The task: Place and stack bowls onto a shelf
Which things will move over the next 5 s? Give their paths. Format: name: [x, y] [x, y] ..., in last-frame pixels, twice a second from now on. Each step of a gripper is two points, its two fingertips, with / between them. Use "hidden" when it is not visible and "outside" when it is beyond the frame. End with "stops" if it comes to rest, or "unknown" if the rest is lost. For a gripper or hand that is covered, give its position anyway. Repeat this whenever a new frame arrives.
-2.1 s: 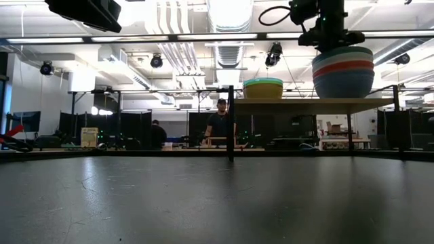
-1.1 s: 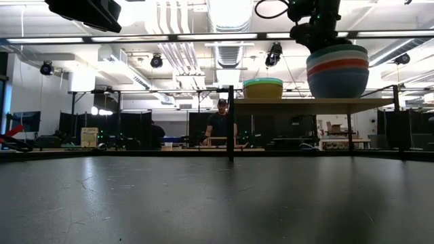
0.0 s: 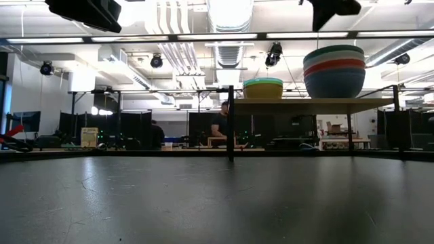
left gripper: [120, 30]/[106, 30] [119, 35]/[104, 34] [119, 36]/[104, 35] [119, 36]/[104, 35] [117, 36]/[103, 35] [107, 30]/[94, 31] [95, 25]/[84, 26] [103, 36]/[92, 33] [108, 50]/[99, 44] [110, 64]/[101, 58] [110, 69]/[102, 63]
right gripper: [314, 31]/[317, 31] [328, 28]/[331, 28] [353, 70]/[357, 70] [360, 86]/[364, 85] [343, 81]/[346, 81] [311, 56]/[314, 57] [301, 36]/[303, 38] [310, 51]/[312, 54] [313, 74]/[314, 78] [317, 86]/[319, 90] [319, 89]/[320, 94]

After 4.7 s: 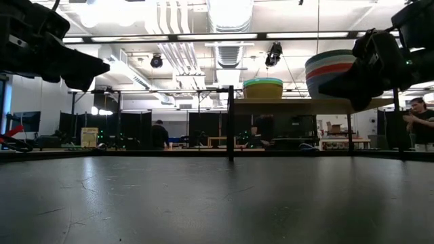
left gripper: [110, 67]/[102, 61] [111, 70]/[102, 64] [107, 48]/[98, 42] [102, 30]/[94, 22] [102, 32]/[94, 23] [102, 32]/[94, 23] [114, 47]/[110, 41] [118, 56]/[117, 52] stops
right gripper: [318, 87]/[319, 91] [319, 91]/[321, 95] [319, 80]/[321, 84] [323, 57]/[324, 61] [331, 38]/[330, 42] [345, 16]/[343, 20] [340, 28]/[339, 32] [339, 33]/[338, 37] stops

